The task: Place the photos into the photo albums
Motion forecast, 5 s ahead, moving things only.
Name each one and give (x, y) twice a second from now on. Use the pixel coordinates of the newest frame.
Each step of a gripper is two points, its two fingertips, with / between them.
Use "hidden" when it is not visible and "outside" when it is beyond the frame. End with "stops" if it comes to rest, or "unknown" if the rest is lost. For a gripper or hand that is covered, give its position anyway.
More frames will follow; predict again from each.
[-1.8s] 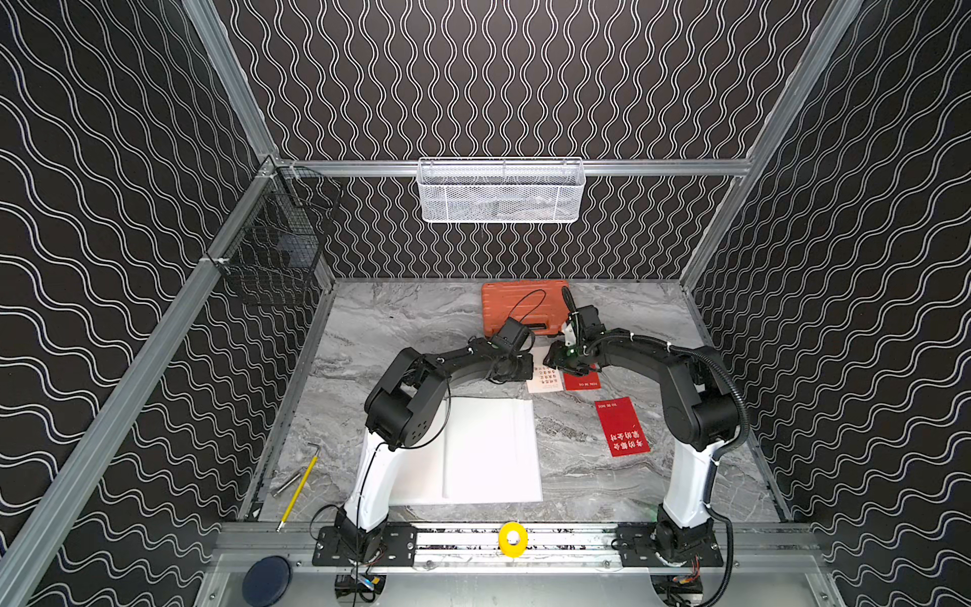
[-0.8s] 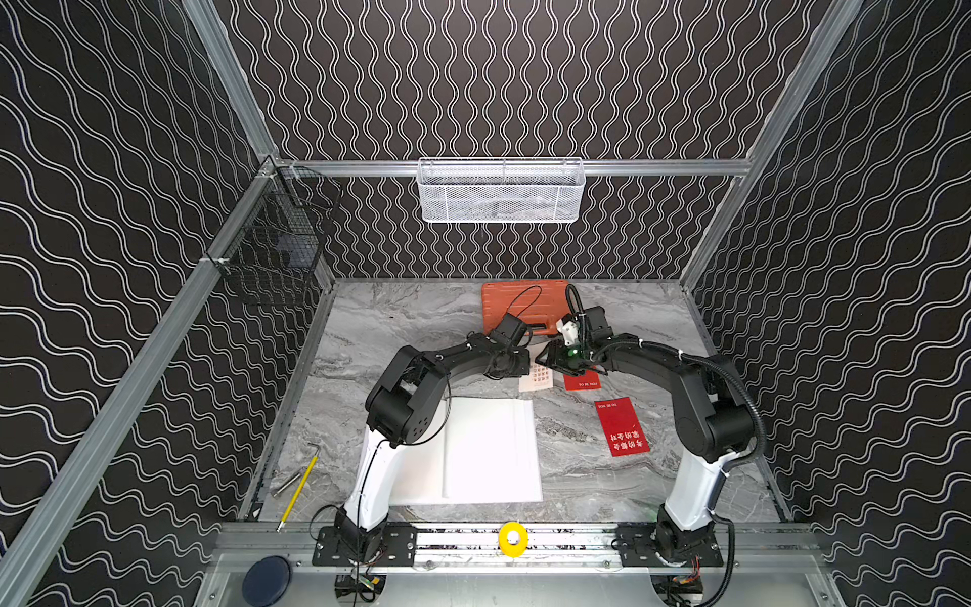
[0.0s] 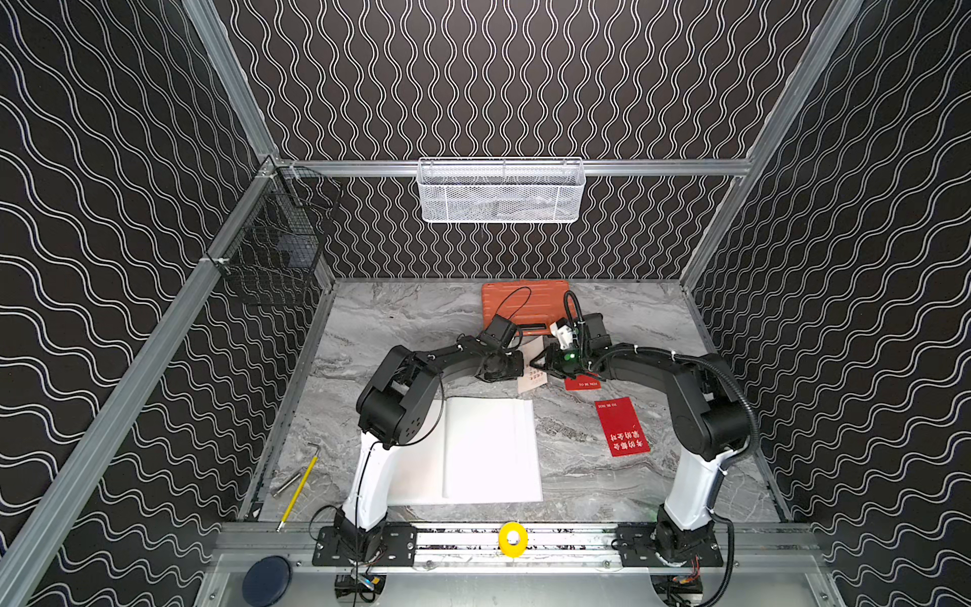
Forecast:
pale pink photo card: (532, 366) (531, 363) (532, 354) (531, 367) (515, 387) (504, 402) (505, 401) (504, 399) (486, 384) (473, 370) (471, 369)
robot's left gripper: (517, 373)/(518, 373) (516, 376)/(518, 376) (497, 357)/(512, 354) (474, 361)/(497, 355) (488, 381)/(503, 374) (494, 387)/(503, 382) (496, 388)/(499, 387) (497, 386)/(497, 386) (470, 369)/(471, 369) (462, 361)/(462, 361) (460, 360)/(460, 360)
robot's right gripper: (530, 364)/(536, 367) (532, 367)/(532, 367) (535, 357)/(535, 357) (535, 372)/(535, 372) (515, 402)/(515, 402) (507, 409)/(507, 409) (507, 406)/(507, 406) (506, 400)/(507, 403) (514, 393)/(519, 399) (498, 388)/(504, 396) (485, 375)/(489, 384)

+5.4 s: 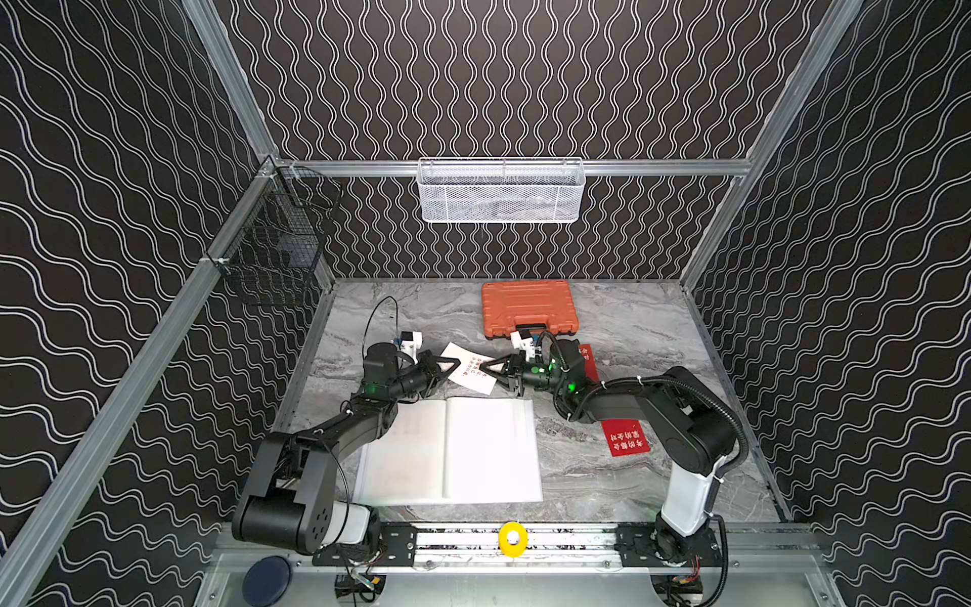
pale pink photo card: (470, 369) (472, 367) (470, 384) (467, 401) (469, 411) (467, 416) (463, 423) (456, 423) (448, 423) stops
robot's left gripper: (459, 362)/(459, 362) (451, 368)/(459, 358) (419, 391)/(430, 383) (416, 411)/(427, 403) (410, 418)/(422, 411) (402, 415)/(415, 408) (395, 419)/(407, 411) (387, 422)/(399, 412) (375, 424)/(387, 413) (369, 426)/(381, 415) (367, 429)/(379, 419)
robot's right gripper: (480, 367)/(481, 370) (481, 367)/(481, 367) (479, 382)/(479, 383) (471, 399)/(471, 399) (468, 407)/(469, 407) (468, 410)/(469, 410) (473, 422)/(473, 422) (469, 419)/(470, 419) (454, 417)/(455, 417) (458, 420)/(470, 419) (463, 423)/(475, 421)

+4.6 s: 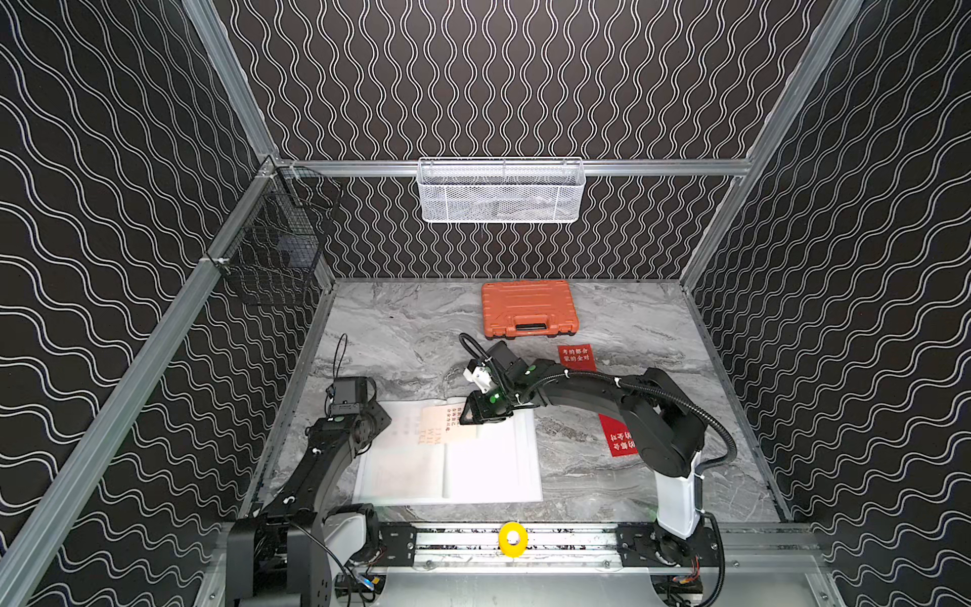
pale pink photo card: (445, 423) (445, 423) (434, 423) (417, 425) (408, 426) stops
robot's left gripper: (369, 428)/(381, 417) (367, 429)/(379, 419) (368, 431)/(380, 420) (369, 430)/(381, 420) (369, 429)/(381, 418) (369, 413)/(382, 403) (420, 387)/(435, 382) (497, 390)/(512, 391) (549, 421)/(564, 425) (560, 437)/(577, 441) (566, 430)/(582, 433)
robot's right gripper: (461, 422)/(472, 421) (463, 423)/(475, 421) (451, 425)/(462, 424) (432, 422)/(443, 422) (421, 424)/(433, 425) (432, 418)/(448, 418) (491, 401)/(507, 402) (556, 393)/(580, 399) (611, 393)/(639, 411) (617, 398)/(643, 417) (606, 406)/(632, 424)

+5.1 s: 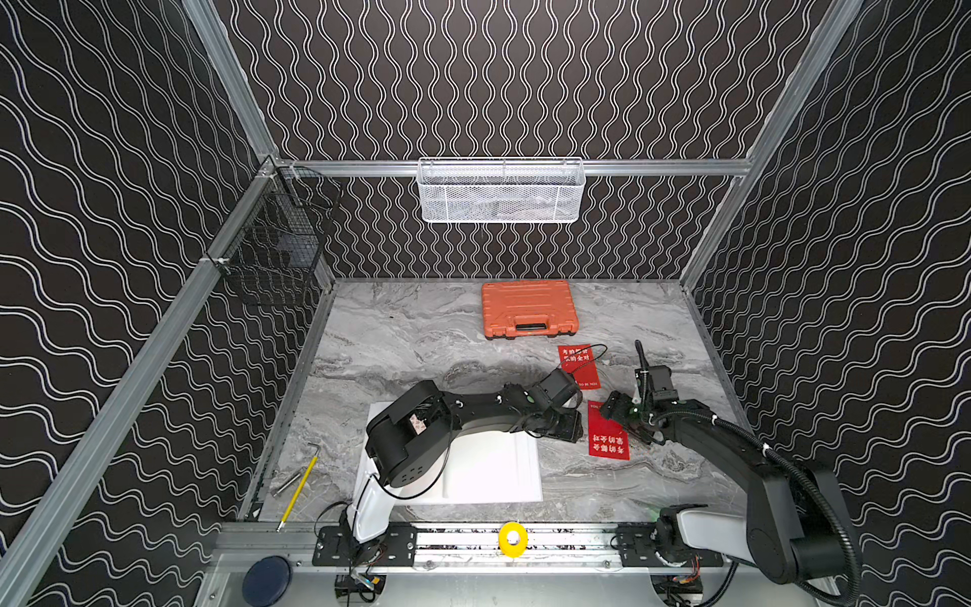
red photo card: (608, 429) (603, 430) (598, 431) (590, 427) (585, 423) (584, 421) (583, 418) (580, 408) (562, 406) (540, 408) (528, 408)
robot's left gripper: (567, 430)/(582, 433) (572, 427)/(586, 429) (577, 427)/(586, 429) (574, 424)/(582, 425) (569, 423)/(577, 423) (569, 423)/(577, 423) (568, 425)/(575, 425) (553, 400)/(568, 400) (507, 384)/(525, 379) (515, 385)/(526, 378) (520, 384)/(526, 379)
robot's right gripper: (601, 410)/(627, 427) (598, 419)/(624, 435) (596, 420)/(614, 431) (593, 414)/(607, 424) (589, 411)/(600, 419) (583, 418)/(592, 424) (583, 420)/(586, 422) (585, 412)/(585, 413) (561, 404)/(561, 404) (540, 409)/(540, 409) (529, 409)/(529, 409)

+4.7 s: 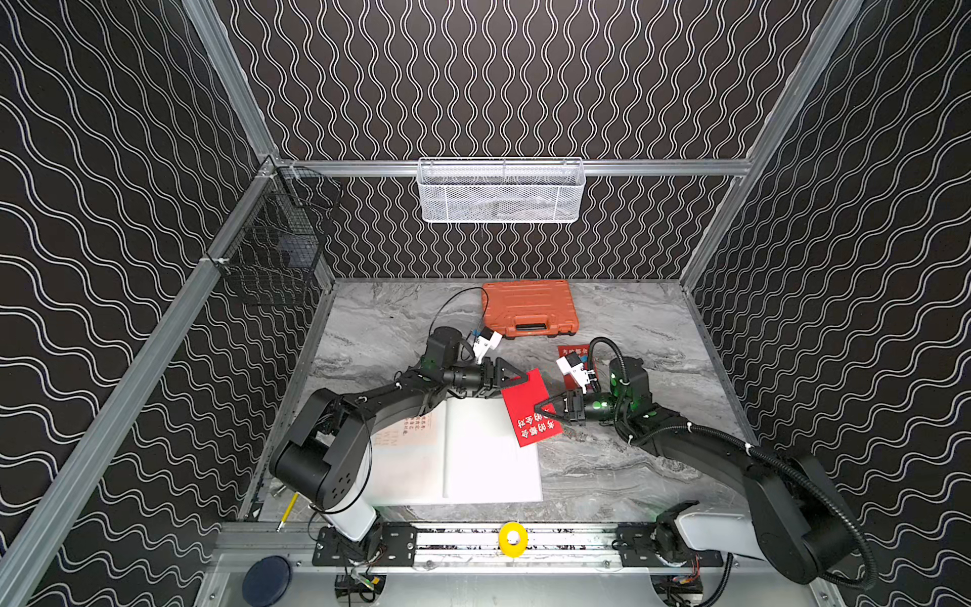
red photo card: (531, 408) (527, 408) (522, 407) (512, 401) (497, 390) (482, 380) (478, 376) (476, 373) (479, 387) (475, 437) (468, 451)
robot's left gripper: (518, 384)/(526, 378) (521, 384)/(526, 380) (522, 384)/(523, 383) (516, 381)/(516, 381) (477, 362)/(477, 362) (469, 361)/(469, 360) (465, 358)/(465, 357) (458, 364)/(462, 359) (411, 389)/(425, 378) (381, 420)/(395, 408) (368, 434)/(381, 419)
robot's right gripper: (535, 408)/(535, 408) (527, 409)/(527, 409) (524, 407)/(524, 407) (523, 402)/(525, 406) (522, 400)/(528, 407) (495, 394)/(501, 403) (484, 386)/(486, 390) (480, 376)/(481, 376) (488, 388)/(488, 388) (482, 436)/(483, 436) (472, 449)/(473, 449)

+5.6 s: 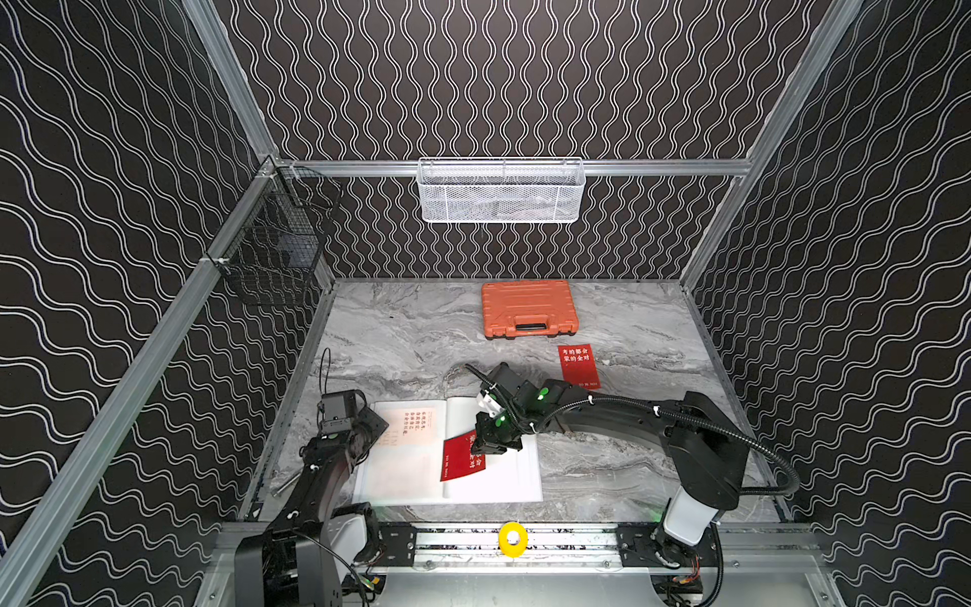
red photo card: (466, 454) (460, 458) (463, 455) (461, 462) (455, 469) (444, 469) (445, 469) (426, 471) (413, 472) (408, 472) (403, 472)
robot's right gripper: (472, 452)/(472, 452) (462, 455)/(463, 455) (468, 453)/(469, 453) (469, 459)/(469, 459) (464, 465)/(464, 465) (451, 466)/(460, 465) (459, 467)/(473, 466) (442, 473)/(455, 471) (428, 476)/(441, 474) (417, 476)/(434, 474) (431, 464)/(451, 460)

